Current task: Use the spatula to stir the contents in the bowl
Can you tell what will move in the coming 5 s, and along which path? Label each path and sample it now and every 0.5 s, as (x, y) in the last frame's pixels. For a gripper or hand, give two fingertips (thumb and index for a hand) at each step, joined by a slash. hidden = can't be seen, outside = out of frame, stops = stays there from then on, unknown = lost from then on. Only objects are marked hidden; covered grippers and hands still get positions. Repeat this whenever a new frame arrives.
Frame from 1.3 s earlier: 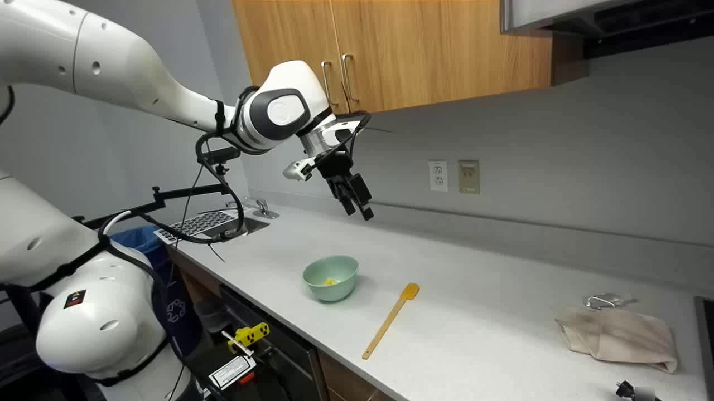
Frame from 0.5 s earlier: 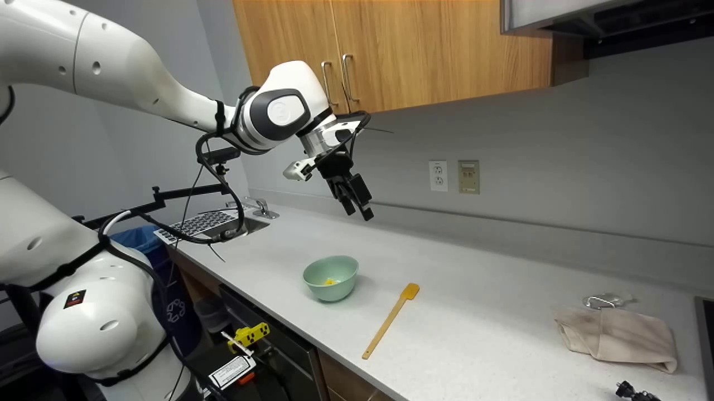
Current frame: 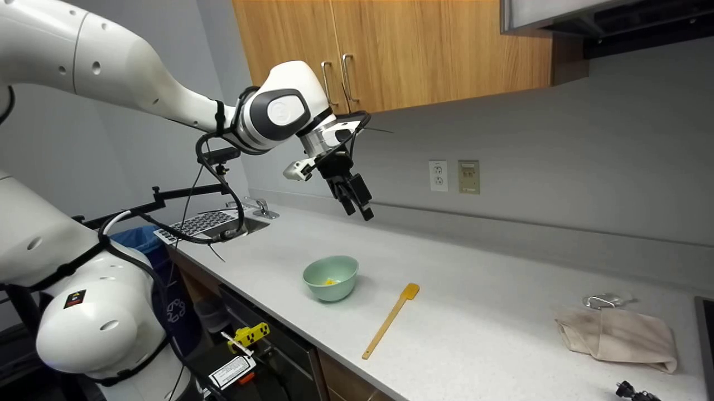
gripper: (370, 218)/(353, 214) (370, 218)/(353, 214) (369, 219)/(353, 215) (368, 221)/(352, 216) (370, 216)/(353, 212) (375, 209)/(358, 207) (375, 207)/(358, 205) (375, 208)/(358, 205) (373, 217)/(356, 214) (361, 242)/(345, 237) (356, 260)/(338, 253)

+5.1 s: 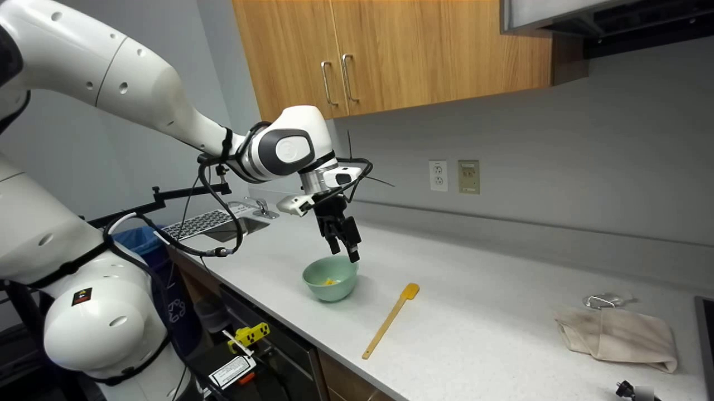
gripper: (355, 260)/(338, 253) (355, 261)/(338, 254) (362, 275)/(340, 268) (374, 294)/(348, 287) (385, 311)/(357, 304) (395, 318)/(366, 310) (393, 321)/(364, 314) (394, 327)/(365, 319) (392, 333)/(369, 326) (390, 329)/(382, 327) (394, 331)/(387, 330)

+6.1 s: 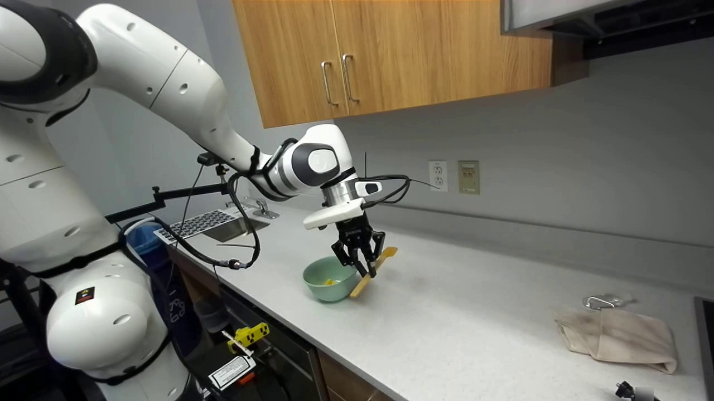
yellow spatula with wooden handle: (374, 271) (354, 276) (335, 281) (321, 286) (329, 291) (328, 284) (326, 277) stops
human hand: outside outside outside outside outside outside outside outside (44, 274)/(51, 281) (35, 256)/(46, 265) (28, 257)/(39, 266)
gripper: (375, 276)/(367, 278) (348, 271)/(340, 272) (323, 282)/(315, 283) (322, 289)/(313, 290) (332, 294)/(323, 294) (342, 284)/(334, 284) (331, 274)/(322, 275) (327, 273)/(319, 274) (328, 284)/(320, 284) (333, 283)/(325, 284) (339, 273)/(331, 274)

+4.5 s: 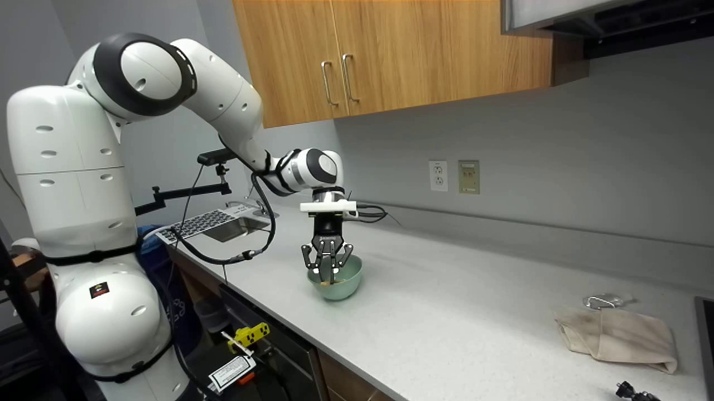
yellow spatula with wooden handle: (327, 282) (326, 278) (326, 276) (327, 279) (332, 280) (341, 274) (337, 268) (331, 274) (329, 280) (331, 279) (336, 276)
human hand: (36, 256)/(47, 265) (29, 257)/(40, 266) (25, 260)/(36, 269) (41, 270)/(51, 278) (38, 257)/(49, 264) (25, 246)/(39, 253) (20, 253)/(33, 261) (29, 265)/(40, 273) (44, 268)/(53, 276) (37, 258)/(48, 268) (25, 251)/(38, 260)
gripper: (332, 284)/(324, 284) (339, 273)/(331, 274) (330, 275)/(322, 275) (331, 279)/(322, 279) (337, 284)/(329, 284) (350, 273)/(342, 274) (342, 263)/(334, 265) (336, 272)/(328, 273) (333, 281)/(325, 282) (336, 279)/(328, 279) (339, 275)/(331, 276)

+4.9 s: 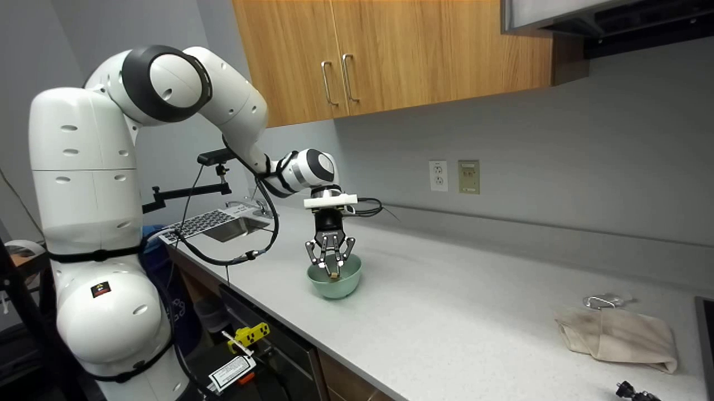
yellow spatula with wooden handle: (335, 277) (338, 273) (337, 271) (334, 274) (334, 281) (342, 296) (354, 284) (359, 277) stops
mint green bowl: (335, 276) (335, 276) (335, 276) (335, 276) (336, 275) (341, 272) (348, 266) stops
small yellow food item: hidden hidden hidden hidden hidden (338, 285) (339, 278) (341, 275) stops
human hand: (28, 252)/(41, 261) (18, 251)/(31, 259) (38, 273)/(48, 281) (47, 285)/(55, 293) (50, 288)/(58, 296) (55, 274)/(62, 282) (52, 259)/(61, 268) (42, 244)/(55, 252) (32, 229)/(47, 237) (21, 216)/(39, 222) (12, 204)/(28, 214)
gripper: (339, 276)/(331, 277) (342, 270)/(334, 271) (342, 267)/(334, 269) (338, 269)/(330, 270) (338, 284)/(330, 285) (347, 302)/(339, 303) (362, 288)/(354, 289) (366, 280)/(359, 281) stops

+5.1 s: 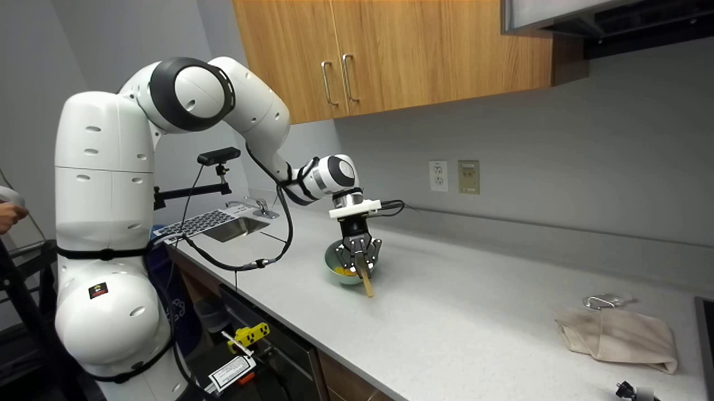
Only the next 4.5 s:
yellow spatula with wooden handle: (363, 276) (364, 276) (364, 276) (364, 276) (364, 276) (362, 276) (358, 274) (356, 266) (355, 261) (355, 260)
human hand: (11, 203)/(27, 213) (5, 201)/(19, 211) (1, 207)/(11, 215) outside outside outside outside outside outside outside
gripper: (370, 278)/(363, 280) (370, 278)/(363, 280) (370, 278)/(363, 280) (370, 279)/(363, 280) (370, 279)/(363, 280) (369, 279)/(362, 281) (364, 275)/(356, 276) (362, 265)/(354, 266) (361, 256)/(354, 259) (364, 248)/(350, 254)

